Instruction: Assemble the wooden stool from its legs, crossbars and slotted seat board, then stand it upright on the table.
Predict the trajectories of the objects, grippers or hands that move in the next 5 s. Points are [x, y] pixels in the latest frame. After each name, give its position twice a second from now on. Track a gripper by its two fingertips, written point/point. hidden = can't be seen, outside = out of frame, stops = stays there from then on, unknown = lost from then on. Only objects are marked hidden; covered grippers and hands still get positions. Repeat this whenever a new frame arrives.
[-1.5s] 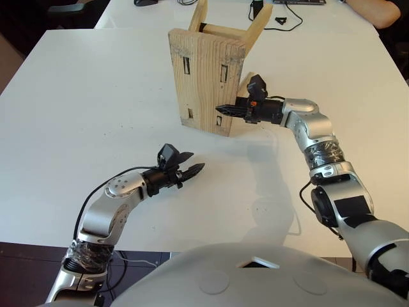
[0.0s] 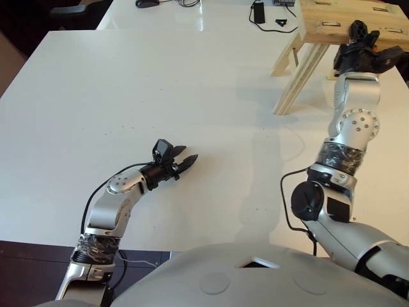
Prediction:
wooden stool: [341, 41] [344, 46] [345, 54] [346, 64] [344, 70] [337, 68] [334, 66] [336, 66] stops
left gripper: [187, 146]/[198, 155] [186, 147]/[197, 155] [185, 147]/[197, 155] [185, 148]/[197, 156] [186, 149]/[198, 157] [186, 149]/[198, 157] [184, 146]/[197, 153] [179, 138]/[193, 144] [174, 130]/[189, 134] [170, 124]/[186, 127] [168, 121]/[184, 123]
right gripper: [357, 20]/[352, 35] [363, 21]/[350, 41] [365, 31]/[349, 52] [360, 56]/[348, 70] [351, 68]/[343, 79] [337, 63]/[329, 74] [323, 68]/[319, 77] [310, 90]/[314, 94] [297, 111]/[309, 111] [289, 120]/[305, 117] [287, 111]/[303, 107]

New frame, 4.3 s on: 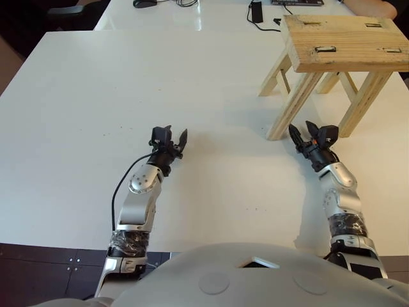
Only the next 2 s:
left gripper: [171, 125]/[187, 129] [169, 123]/[185, 125] [167, 120]/[183, 121] [165, 117]/[181, 118] [167, 116]/[184, 118]
right gripper: [289, 124]/[306, 121] [287, 114]/[304, 111] [285, 105]/[302, 102] [283, 95]/[300, 92] [282, 94]/[299, 91]

